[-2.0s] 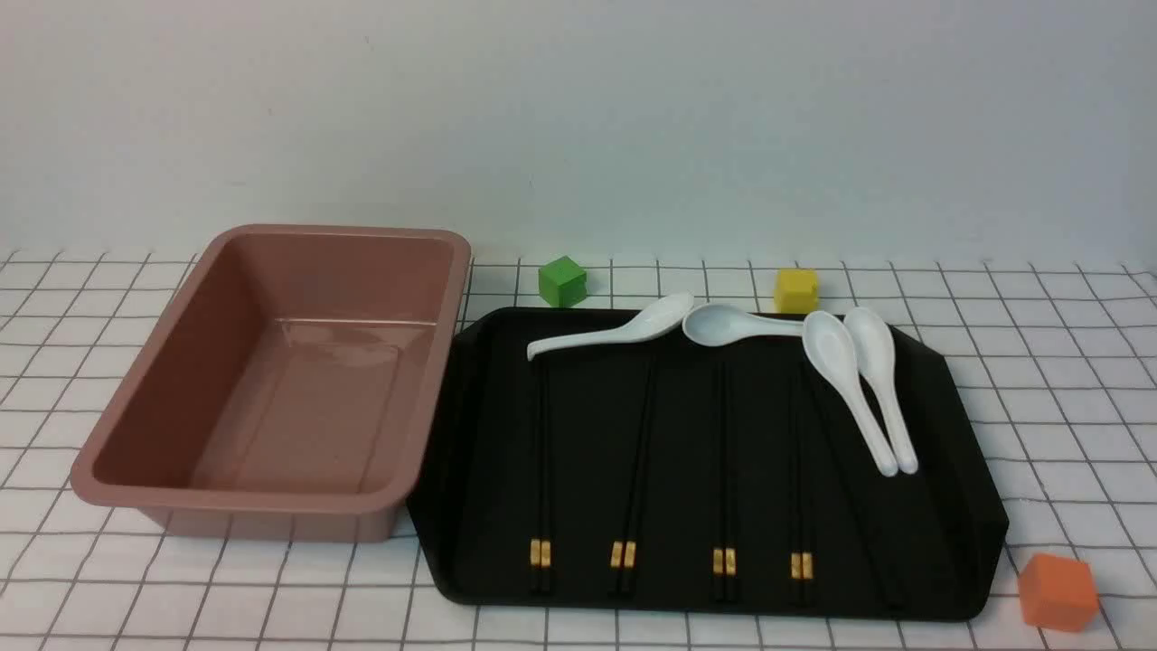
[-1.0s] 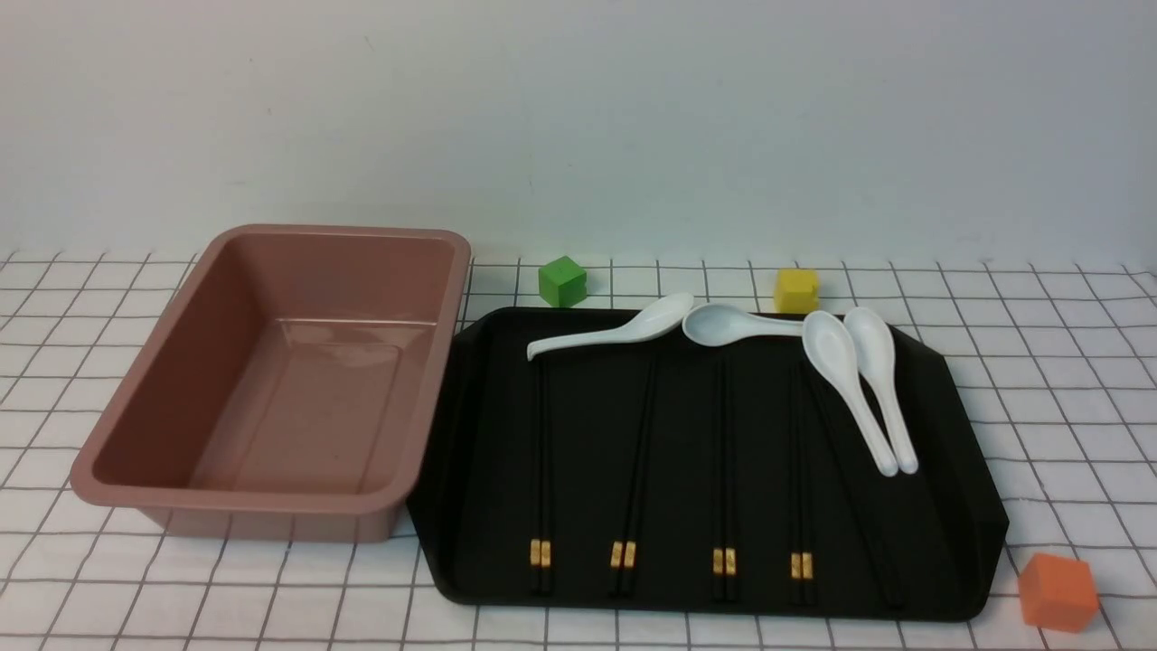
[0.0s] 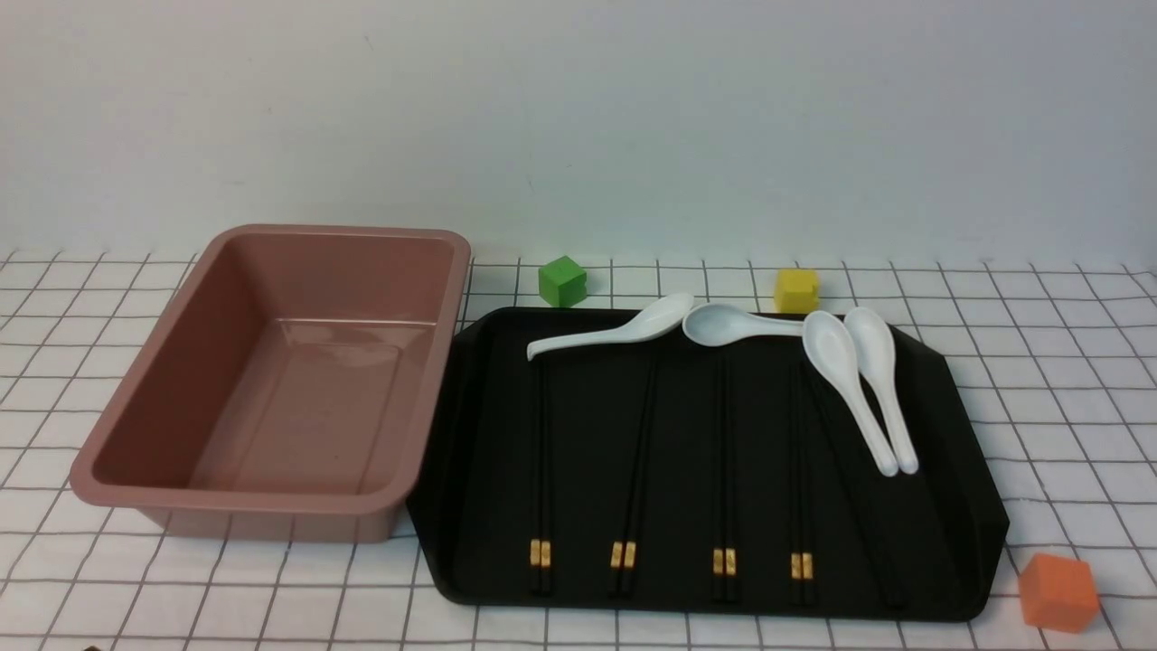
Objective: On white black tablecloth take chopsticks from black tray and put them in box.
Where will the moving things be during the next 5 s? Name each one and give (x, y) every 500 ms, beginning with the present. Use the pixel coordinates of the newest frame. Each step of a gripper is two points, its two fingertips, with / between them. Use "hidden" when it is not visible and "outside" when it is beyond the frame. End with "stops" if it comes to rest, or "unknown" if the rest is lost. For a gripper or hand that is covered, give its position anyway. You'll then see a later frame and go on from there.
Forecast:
pair of black chopsticks with gold bands: (542, 474) (542, 474) (542, 474) (542, 474) (542, 474) (542, 474) (542, 474) (542, 474) (542, 474) (536, 462) (503, 403)
pinkish-brown plastic box: (280, 382) (280, 382) (280, 382) (280, 382) (280, 382) (280, 382) (283, 370) (273, 371) (255, 385) stops
robot's left gripper: outside outside (208, 619)/(219, 613) (338, 551)/(338, 551) (472, 494)/(531, 485) (502, 512)/(553, 510) (513, 521)/(561, 520) (514, 521)/(562, 518) (516, 480)/(565, 478) (534, 510)/(568, 509) (496, 432)/(514, 431)

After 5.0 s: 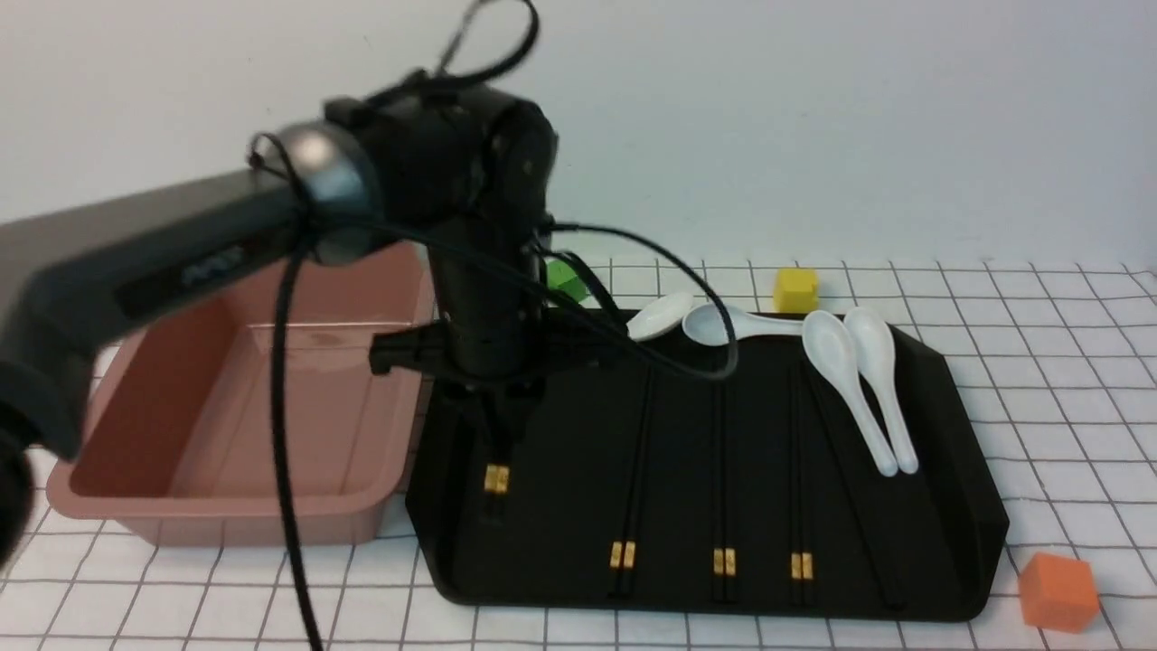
pair of black chopsticks with gold bands: (503, 403) (233, 300) (255, 398) (265, 407) stops
robot's left gripper: (496, 432)/(514, 431) (224, 325)/(243, 322) (237, 428)/(260, 424) (181, 347)/(184, 347) (50, 439)/(50, 439) (11, 538)/(11, 538) (12, 538)/(12, 538) outside outside stops

